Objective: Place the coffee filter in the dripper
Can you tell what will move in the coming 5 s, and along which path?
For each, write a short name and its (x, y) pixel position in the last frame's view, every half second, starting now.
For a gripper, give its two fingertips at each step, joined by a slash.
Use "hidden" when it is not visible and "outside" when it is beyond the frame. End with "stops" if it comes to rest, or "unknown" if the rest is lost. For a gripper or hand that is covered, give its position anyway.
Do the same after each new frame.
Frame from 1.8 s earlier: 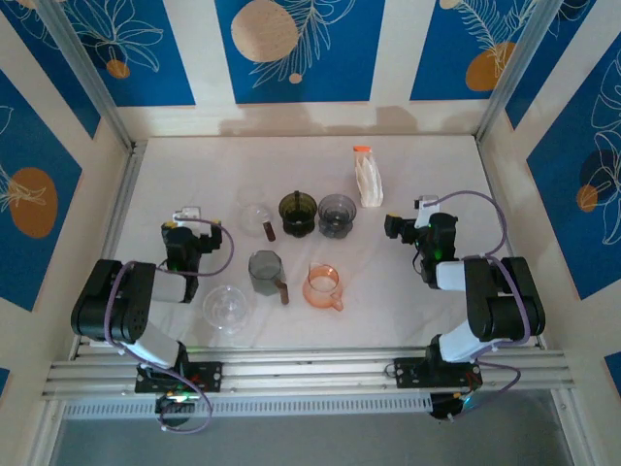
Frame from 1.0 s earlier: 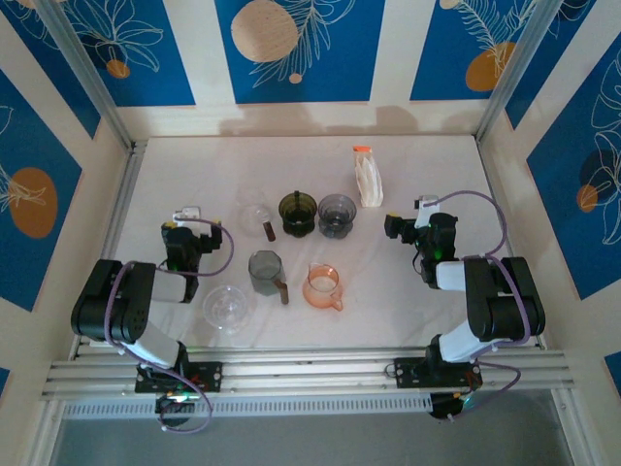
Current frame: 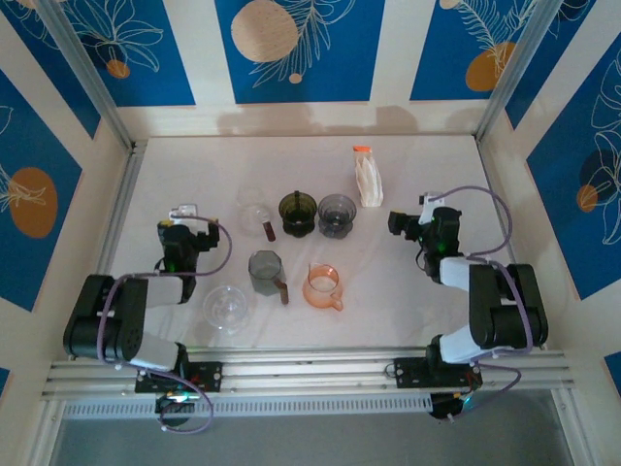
grey glass pitcher with wooden handle: (267, 274) (267, 274) (267, 274) (267, 274) (267, 274) (271, 275) (278, 277) (300, 284) stops
orange glass pitcher: (322, 286) (322, 286) (322, 286) (322, 286) (322, 286) (327, 285) (338, 282) (370, 273) stops
robot's left gripper: (173, 221)/(208, 219) (136, 213)/(165, 190) (170, 212)/(191, 193) (226, 245)/(248, 238) (241, 258)/(262, 255) (248, 261)/(269, 258) (259, 262)/(279, 261) (289, 266)/(308, 268) (291, 253)/(313, 255) (215, 228)/(251, 228) (183, 241)/(222, 238)
robot's right gripper: (396, 212)/(428, 213) (426, 193)/(451, 214) (372, 216)/(399, 231) (328, 260)/(359, 257) (319, 275)/(350, 267) (305, 278)/(337, 266) (322, 275)/(351, 267) (358, 260)/(389, 261) (359, 250)/(392, 252) (276, 275)/(298, 261) (239, 299)/(255, 286)

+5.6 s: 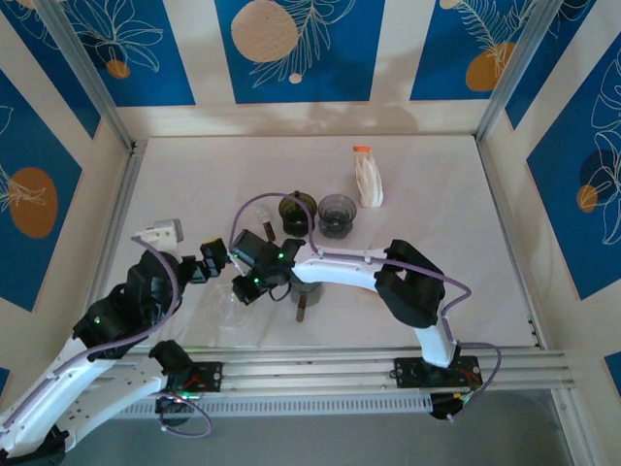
clear coffee dripper: (226, 307) (243, 267) (285, 249) (299, 257) (304, 267) stops
robot's left gripper: (178, 242)/(217, 238) (168, 241)/(207, 235) (207, 237)/(244, 236) (221, 238)/(257, 239) (220, 239)/(256, 240) (220, 240)/(256, 240) (220, 240)/(256, 240) (227, 240)/(263, 242) (236, 244)/(269, 245) stops
robot's right gripper: (240, 293)/(241, 292) (255, 258)/(256, 257) (303, 233)/(305, 233) (319, 258)/(321, 258) (320, 259)/(322, 259) (320, 259)/(322, 259) (317, 259)/(326, 258) (320, 249)/(343, 246) (354, 198)/(374, 199) (362, 174)/(371, 174) (362, 161)/(368, 160)

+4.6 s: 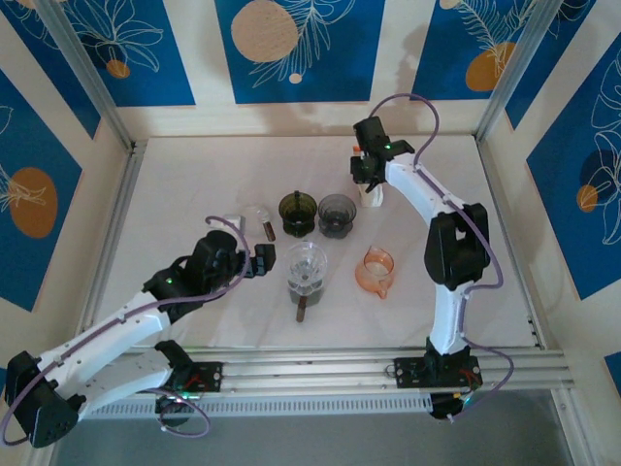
robot's right gripper: (361, 174)/(370, 173) (362, 160)/(368, 160) (365, 166)/(370, 166) (364, 166)/(369, 166) (363, 164)/(368, 165) (362, 166)/(369, 166) (360, 163)/(367, 164) (362, 160)/(368, 161) (365, 165)/(370, 165) stops

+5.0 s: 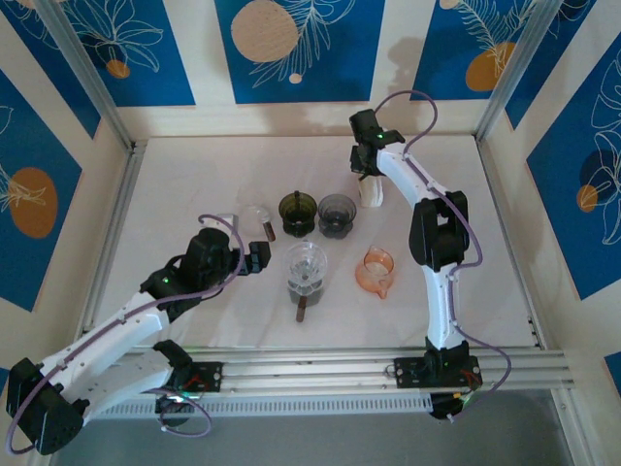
white paper coffee filter: (368, 178) (368, 180) (369, 182) (370, 183) (328, 238) (323, 252) (308, 256) (306, 258) stops
robot's left gripper: (230, 245)/(263, 245) (230, 245)/(263, 245) (231, 245)/(264, 245) (230, 243)/(263, 243) (230, 245)/(262, 246) (231, 245)/(263, 247) (231, 247)/(262, 248) (231, 247)/(262, 248) (231, 247)/(262, 248) (255, 241)/(275, 243) (272, 256)/(285, 258)
robot's right gripper: (365, 166)/(371, 167) (367, 169)/(367, 169) (370, 160)/(371, 160) (373, 155)/(374, 155) (337, 231)/(338, 230) (312, 250)/(312, 249) (295, 260)/(296, 259) (294, 265)/(294, 265) (291, 264)/(301, 259) (312, 251)/(330, 244) (323, 246)/(328, 244)

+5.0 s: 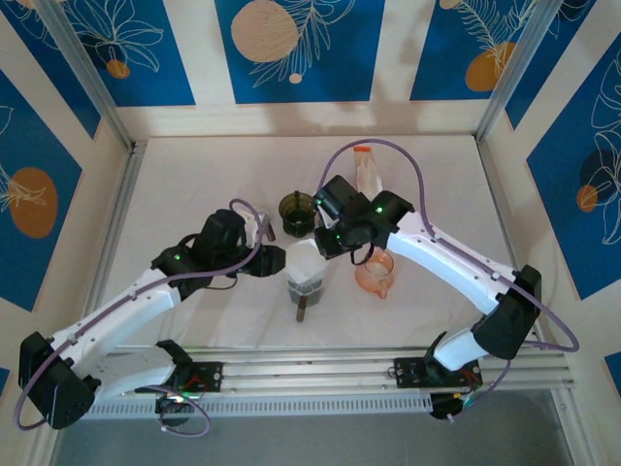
robot's right gripper: (323, 245)/(328, 243) (322, 251)/(326, 249) (311, 255)/(329, 246) (311, 258)/(329, 248) (315, 255)/(328, 249) (320, 258)/(331, 251) (318, 250)/(325, 246) (321, 251)/(321, 251) (320, 255)/(321, 255) (308, 255)/(328, 243) (304, 258)/(324, 246)

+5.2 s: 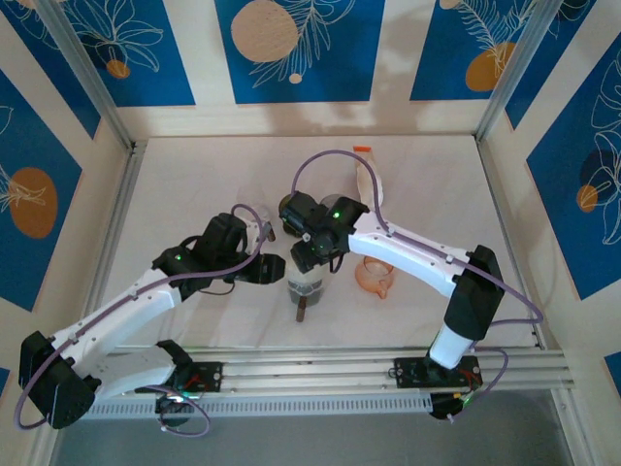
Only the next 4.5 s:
robot's right gripper: (305, 261)/(326, 249) (307, 266)/(329, 253) (308, 272)/(329, 260) (308, 272)/(329, 260) (307, 271)/(329, 259) (310, 261)/(333, 248) (323, 258)/(342, 249) (328, 261)/(335, 257) stops

